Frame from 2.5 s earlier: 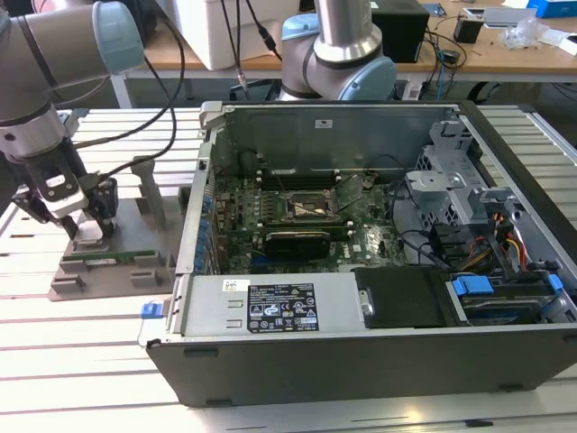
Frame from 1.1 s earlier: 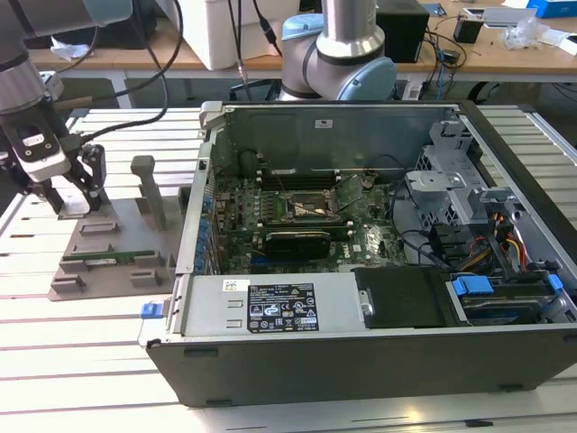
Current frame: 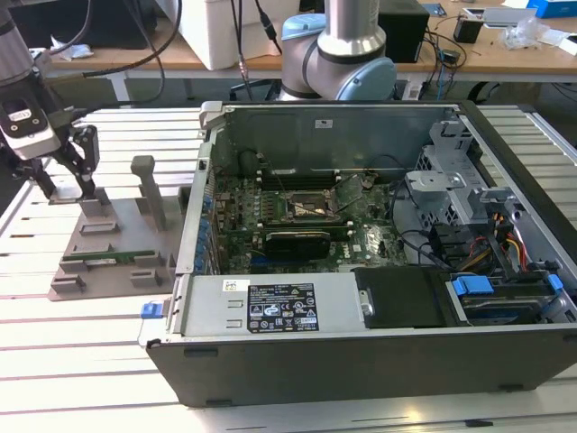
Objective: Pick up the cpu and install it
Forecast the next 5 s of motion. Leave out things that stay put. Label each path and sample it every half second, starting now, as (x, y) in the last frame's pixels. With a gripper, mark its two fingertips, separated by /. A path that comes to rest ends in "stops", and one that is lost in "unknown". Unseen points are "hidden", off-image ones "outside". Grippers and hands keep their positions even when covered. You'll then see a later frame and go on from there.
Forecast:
silver square CPU chip: (68, 193) (63, 187) (58, 179) (53, 168) (42, 146) (40, 132) (49, 132) (60, 131) (76, 130) (92, 130) (108, 130)
gripper: (86, 193)/(54, 195) (83, 185)/(49, 188) (80, 180)/(47, 183) (77, 172)/(43, 175) (66, 147)/(30, 149) (60, 133)/(22, 135) (63, 133)/(26, 135) (81, 133)/(44, 135) (101, 133)/(64, 135) (117, 132)/(80, 135) (132, 132)/(96, 135)

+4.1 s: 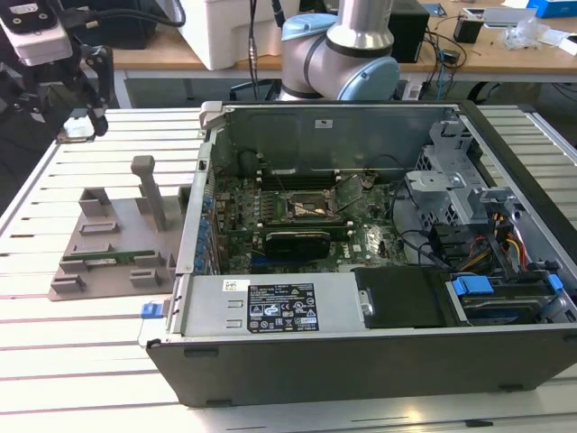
silver square CPU chip: (78, 130) (95, 130) (111, 130) (125, 130) (138, 129) (152, 129) (166, 129) (179, 128) (191, 128) (204, 127) (214, 127)
gripper: (104, 133)/(67, 135) (120, 132)/(84, 135) (134, 132)/(98, 135) (147, 132)/(111, 135) (164, 132)/(128, 134) (177, 132)/(141, 134) (189, 132)/(154, 134) (205, 132)/(170, 134) (216, 131)/(181, 133) (225, 131)/(190, 133) (233, 130)/(199, 133)

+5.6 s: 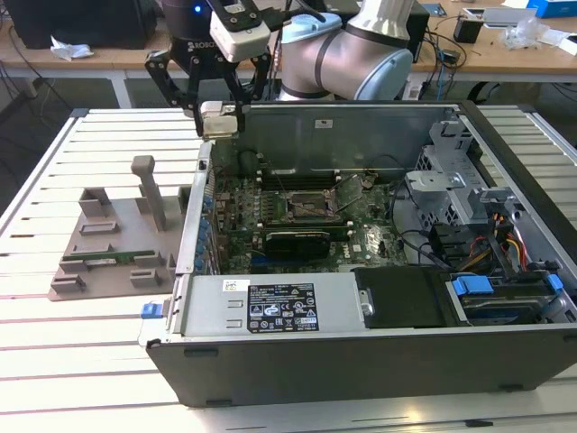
silver square CPU chip: (220, 126) (226, 126) (232, 129) (239, 133) (246, 137) (252, 140) (257, 143) (261, 145) (264, 148) (264, 151) (265, 154)
gripper: (240, 130)/(206, 132) (245, 130)/(211, 132) (249, 132)/(215, 134) (256, 137)/(222, 139) (262, 140)/(229, 143) (272, 143)/(239, 145) (278, 146)/(246, 148) (279, 149)/(248, 151) (279, 151)/(248, 153) (279, 153)/(248, 155) (280, 156)/(248, 158)

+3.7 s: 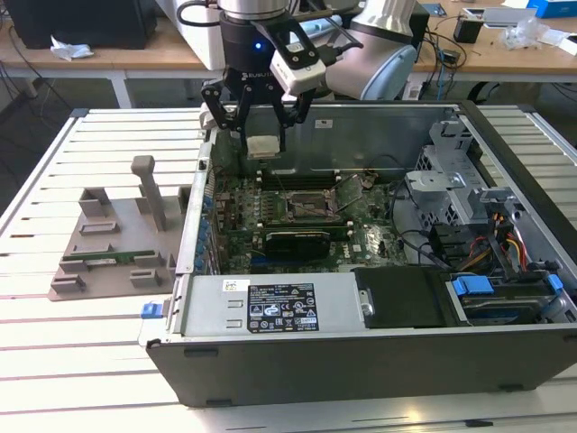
silver square CPU chip: (263, 146) (264, 149) (264, 152) (265, 155) (266, 158) (267, 160) (270, 161) (273, 162) (276, 163) (280, 165) (284, 167)
gripper: (279, 150)/(248, 152) (279, 152)/(248, 154) (279, 155)/(248, 157) (280, 157)/(249, 159) (281, 160)/(250, 162) (282, 163)/(251, 165) (285, 164)/(254, 166) (288, 164)/(258, 167) (290, 166)/(260, 168) (292, 168)/(263, 170) (295, 172)/(266, 174)

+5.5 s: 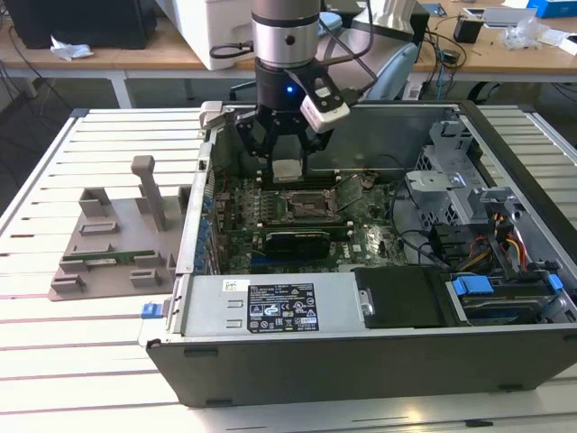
silver square CPU chip: (288, 170) (293, 172) (298, 174) (303, 176) (308, 178) (313, 179) stops
gripper: (301, 172)/(273, 174) (308, 173)/(279, 175) (311, 175)/(283, 177) (314, 177)/(287, 180) (319, 180)/(292, 182) (325, 182)/(298, 184) stops

